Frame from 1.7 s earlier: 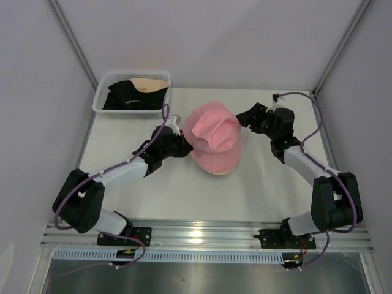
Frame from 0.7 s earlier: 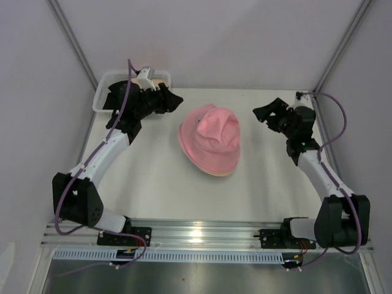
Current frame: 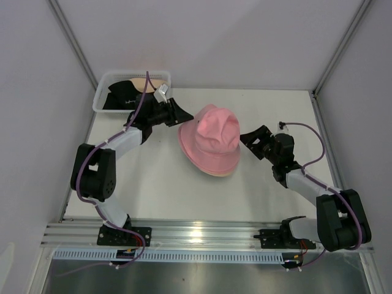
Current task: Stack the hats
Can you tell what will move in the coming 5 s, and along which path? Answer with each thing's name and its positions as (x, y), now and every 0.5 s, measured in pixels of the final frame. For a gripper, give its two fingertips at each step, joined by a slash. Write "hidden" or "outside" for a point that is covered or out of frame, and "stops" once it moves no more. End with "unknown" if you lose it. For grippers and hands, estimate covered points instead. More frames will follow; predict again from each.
robot's left gripper: (190, 118)/(193, 117) (188, 127)/(188, 127) (190, 136)/(190, 136) (188, 139)/(188, 139) (188, 140)/(188, 140) (188, 147)/(188, 147) (176, 145)/(177, 145) (126, 79)/(142, 68) (127, 91)/(140, 78) (130, 93)/(139, 82) (136, 85)/(137, 84)
robot's right gripper: (239, 136)/(248, 144) (239, 136)/(246, 145) (240, 138)/(246, 146) (241, 144)/(246, 153) (243, 149)/(243, 149) (235, 151)/(235, 151) (248, 130)/(261, 138) (269, 99)/(287, 107) (273, 83)/(291, 92) (272, 97)/(289, 106) (266, 95)/(286, 99)

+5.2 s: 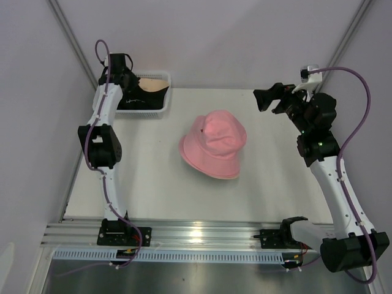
black bucket hat with script lettering and beige lining: (140, 94) (155, 93) (170, 92) (166, 91) (166, 93) (171, 101) (183, 106) (190, 112) (196, 112) (204, 108) (220, 117)
robot's left gripper: (138, 84)/(138, 84) (135, 58)/(135, 58) (149, 46)/(149, 46) (156, 59)/(156, 59) (152, 58)/(152, 58) (109, 75)/(129, 65) (132, 105)/(147, 98) (158, 107)/(169, 114) (169, 106)/(173, 111) (179, 101)/(179, 101) (194, 97)/(194, 97)
robot's right gripper: (256, 90)/(277, 88) (210, 89)/(227, 71) (163, 101)/(175, 78) (148, 108)/(163, 90) (153, 89)/(155, 88) (171, 91)/(171, 91) (186, 89)/(186, 89) (200, 95)/(200, 95) (206, 95)/(206, 95) (210, 97)/(210, 97) (240, 121)/(240, 121)

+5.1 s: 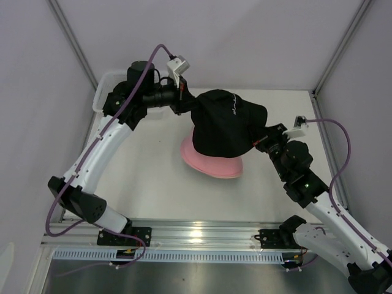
black bucket hat with script lettering and beige lining: (227, 123) (225, 131) (223, 132) (223, 134) (221, 140) (220, 140) (220, 140) (221, 140) (214, 143) stops
robot's left gripper: (201, 103)/(201, 103) (208, 112)/(208, 112) (210, 113)/(210, 113) (214, 114)/(214, 114) (176, 117)/(195, 117) (177, 135)/(188, 126) (185, 132)/(194, 123) (197, 132)/(197, 132) (188, 138)/(188, 138) (187, 145)/(187, 145) (190, 146)/(190, 146)
robot's right gripper: (250, 125)/(250, 125) (252, 133)/(254, 135) (260, 126)/(265, 134) (258, 129)/(258, 129) (250, 149)/(250, 149) (247, 149)/(247, 149) (248, 148)/(248, 148) (248, 148)/(248, 148) (243, 150)/(243, 150) (236, 151)/(236, 151) (234, 151)/(234, 151)

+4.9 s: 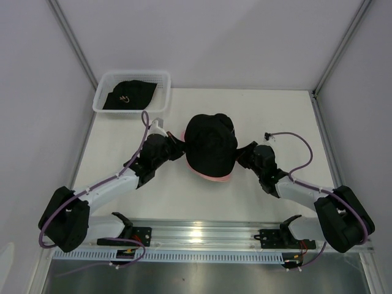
pink bucket hat: (209, 148) (215, 143) stops
black bucket hat with script lettering and beige lining: (211, 145) (217, 140) stops
robot's left gripper: (189, 147)/(189, 147) (195, 142)/(195, 142) (172, 149)/(189, 146) (137, 120)/(154, 110) (136, 113)/(152, 101) (133, 115)/(150, 104) (132, 117)/(149, 106) (130, 116)/(147, 104) (132, 115)/(147, 102) (130, 114)/(146, 103) (124, 102)/(141, 91)
robot's right gripper: (233, 151)/(233, 151) (241, 145)/(242, 145) (266, 128)/(283, 139) (284, 129)/(304, 138) (288, 135)/(311, 143) (282, 138)/(303, 145) (279, 140)/(300, 147) (279, 139)/(299, 147) (278, 139)/(299, 147) (279, 139)/(299, 146) (279, 135)/(298, 143)

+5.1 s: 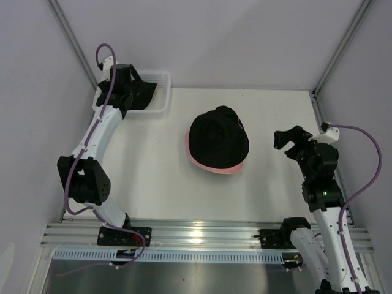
black bucket hat with smiley face: (130, 96) (130, 96) (131, 96) (134, 95) (136, 95) (138, 90) (142, 66) (192, 59) (211, 69) (210, 89) (214, 100)
robot's left gripper: (120, 96)/(138, 85) (113, 87)/(130, 78) (110, 100)/(123, 88) (116, 103)/(127, 92) (123, 103)/(127, 99) (127, 99)/(127, 99) (128, 53)/(128, 53) (176, 56)/(176, 56) (193, 66)/(193, 66) (191, 86)/(191, 86) (195, 104)/(195, 104)
robot's right gripper: (276, 132)/(295, 140) (268, 120)/(284, 129) (267, 107)/(282, 116) (263, 103)/(279, 112) (265, 101)/(281, 110) (269, 103)/(284, 113) (258, 101)/(273, 109) (243, 86)/(252, 94) (235, 88)/(240, 96) (232, 94)/(235, 99) (234, 104)/(234, 104)

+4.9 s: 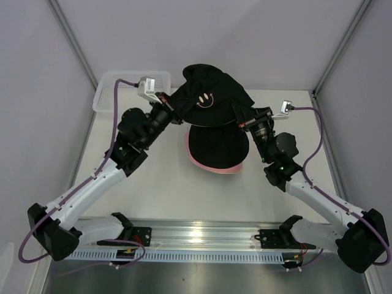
black bucket hat with smiley face: (213, 97) (223, 114) (224, 120) (222, 124) (221, 125) (219, 127) stops
robot's left gripper: (195, 99)/(195, 99) (199, 120)/(199, 120) (158, 117)/(169, 111) (183, 130)/(189, 121) (194, 129)/(195, 126) (190, 131)/(190, 131) (192, 139)/(192, 139) stops
robot's right gripper: (233, 101)/(233, 101) (244, 120)/(244, 120) (241, 131)/(241, 131) (237, 138)/(237, 138) (238, 138)/(238, 138) (246, 141)/(251, 144) (250, 136)/(257, 143) (250, 124)/(252, 130) (255, 125)/(257, 132) (253, 132)/(254, 140) (249, 134)/(249, 137)

